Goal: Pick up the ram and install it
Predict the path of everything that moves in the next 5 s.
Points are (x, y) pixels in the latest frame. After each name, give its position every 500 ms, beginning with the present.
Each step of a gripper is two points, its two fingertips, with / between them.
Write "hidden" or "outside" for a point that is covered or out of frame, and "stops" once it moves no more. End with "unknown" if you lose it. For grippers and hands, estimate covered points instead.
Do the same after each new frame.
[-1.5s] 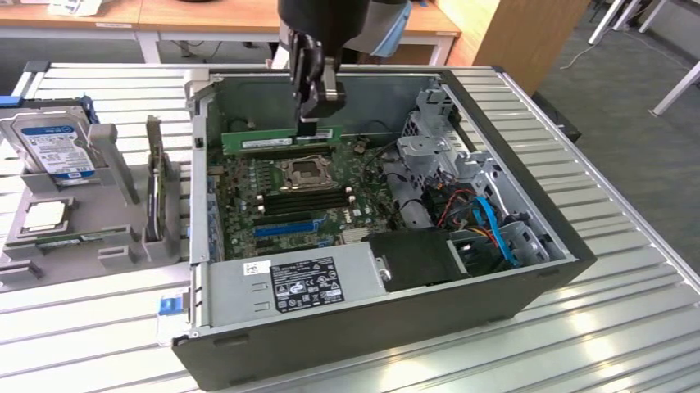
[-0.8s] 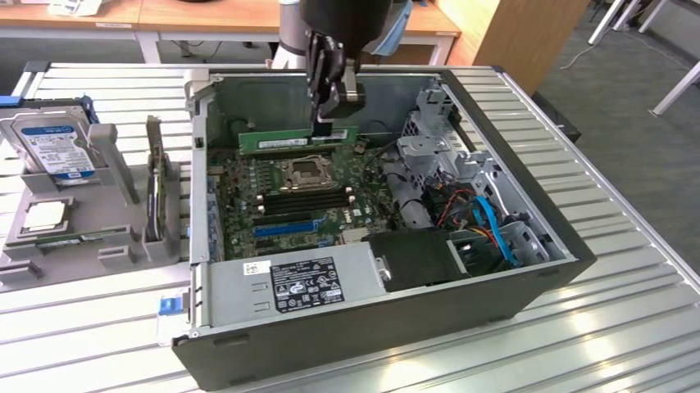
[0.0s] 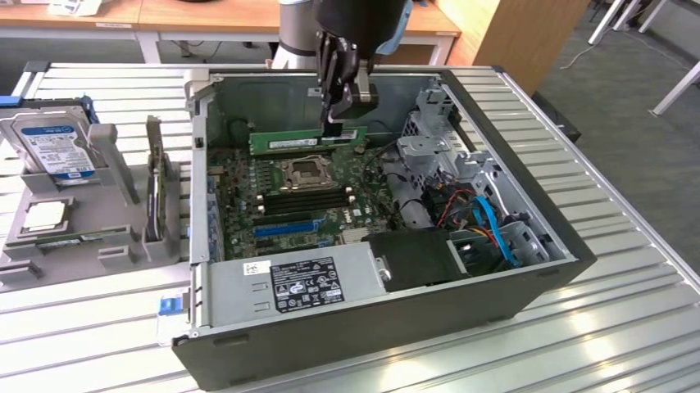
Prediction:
green RAM stick: (308, 140) (307, 137) (306, 134) (305, 130) (304, 127) (303, 122) (302, 116) stops
gripper: (328, 133)/(328, 133) (328, 132)/(328, 133) (327, 129)/(327, 130) (325, 125)/(326, 126) (324, 120)/(324, 121) (322, 114)/(322, 115) (320, 109)/(320, 110) (319, 104)/(319, 105) (318, 103)/(318, 103) (318, 104)/(318, 105) (318, 109)/(318, 110)

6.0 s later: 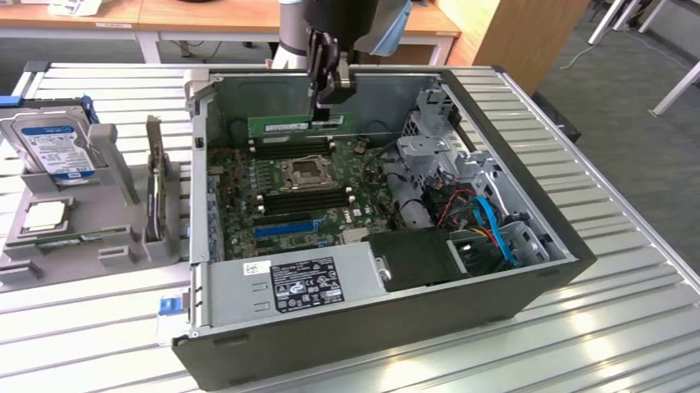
green RAM stick: (301, 124) (300, 128) (300, 130) (300, 133) (302, 133) (304, 133) (305, 133) stops
gripper: (317, 118)/(317, 118) (317, 121)/(317, 122) (317, 124)/(317, 125) (317, 127)/(317, 127) (317, 127)/(317, 127) (319, 127)/(319, 128) (324, 127)/(324, 128) stops

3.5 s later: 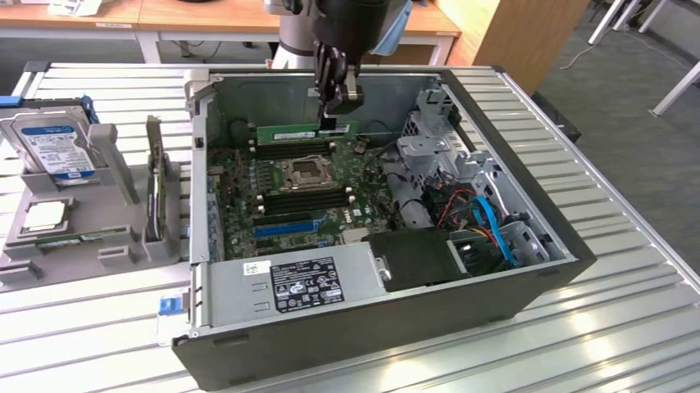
green RAM stick: (307, 133) (308, 134) (308, 135) (309, 136) (309, 137) (310, 138) (311, 138) (311, 138) (312, 138) (311, 143) (311, 147)
gripper: (324, 127)/(324, 128) (324, 128)/(324, 128) (324, 130)/(324, 131) (324, 131)/(324, 132) (325, 131)/(325, 132) (328, 131)/(329, 132) (328, 131)/(329, 132) (328, 131)/(329, 132) (328, 132)/(329, 132) (328, 135)/(329, 136) (328, 140)/(328, 141)

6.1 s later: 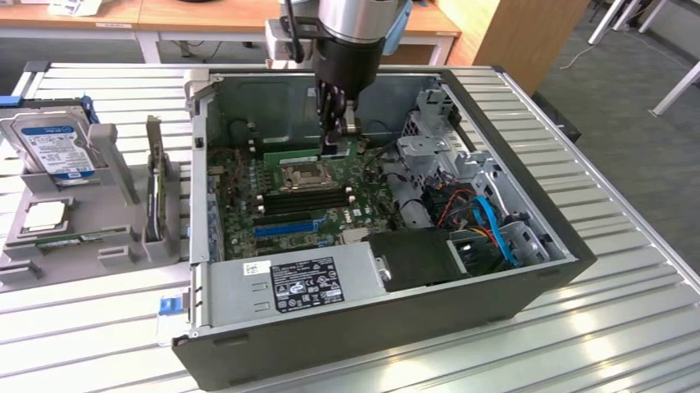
green RAM stick: (310, 157) (309, 160) (309, 163) (309, 165) (309, 168) (308, 172) (308, 175) (308, 177) stops
gripper: (326, 151)/(326, 152) (325, 156)/(325, 157) (324, 160)/(325, 161) (324, 163)/(324, 164) (324, 163)/(324, 164) (324, 166)/(324, 167) (323, 170)/(323, 170) (323, 173)/(323, 174) stops

